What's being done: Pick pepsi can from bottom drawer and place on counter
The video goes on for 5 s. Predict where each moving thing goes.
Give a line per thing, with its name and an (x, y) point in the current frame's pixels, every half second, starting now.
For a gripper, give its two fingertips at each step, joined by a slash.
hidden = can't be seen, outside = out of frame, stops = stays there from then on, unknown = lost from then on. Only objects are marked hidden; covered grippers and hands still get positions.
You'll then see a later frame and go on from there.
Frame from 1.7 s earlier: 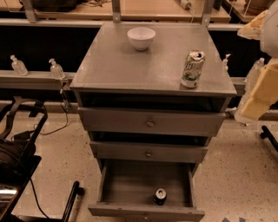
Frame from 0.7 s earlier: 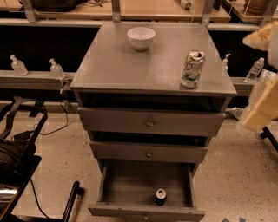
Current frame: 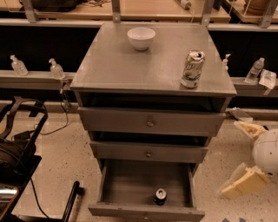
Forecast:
robot gripper with yellow fingers: (235, 123)/(219, 193) (223, 128)/(211, 196) (207, 141)/(194, 202) (195, 152)/(178, 209) (191, 154)/(175, 210) (181, 155)/(168, 205) (175, 159)/(162, 206) (171, 164)/(158, 209) (168, 164)/(157, 208) (167, 164)/(156, 205) (167, 166)/(156, 204)

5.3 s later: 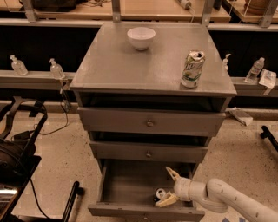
blue pepsi can: (160, 196) (160, 196) (160, 196) (160, 196) (160, 196) (160, 196) (160, 196) (160, 196) (161, 196) (161, 193) (161, 189)
robot gripper with yellow fingers: (166, 167)/(156, 205) (166, 171)/(155, 207) (166, 173)/(154, 208) (166, 175)/(154, 208) (166, 176)/(153, 208) (167, 176)/(153, 207) (168, 176)/(154, 207) (165, 181)/(154, 204) (164, 184)/(155, 201) (162, 184)/(156, 197) (162, 180)/(157, 193)

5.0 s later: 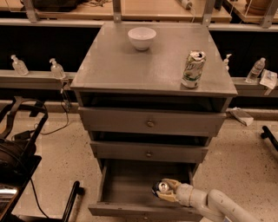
blue pepsi can: (161, 189) (159, 182) (164, 174) (171, 164) (173, 161) (173, 150) (174, 137) (177, 122) (178, 111) (172, 95) (167, 78)
robot gripper with yellow fingers: (162, 180)/(157, 193) (161, 173)/(157, 188) (166, 164)/(161, 180) (172, 155)/(168, 172) (175, 152)/(170, 169) (174, 140)/(170, 158) (174, 126)/(172, 146) (176, 110)/(175, 132) (176, 98)/(175, 121) (170, 80)/(170, 102) (165, 62)/(165, 84)

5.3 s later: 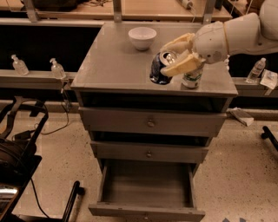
blue pepsi can: (163, 67) (156, 51) (149, 44) (149, 43) (151, 43) (153, 44) (155, 47) (156, 50) (157, 55) stops
robot gripper with yellow fingers: (161, 50)/(162, 72) (153, 34)/(152, 52) (146, 26)/(143, 42) (148, 27)/(143, 39) (149, 27)/(144, 38) (151, 28)/(146, 39) (152, 32)/(147, 42) (152, 34)/(147, 44) (155, 34)/(144, 52) (169, 26)/(151, 52) (184, 23)/(165, 49)

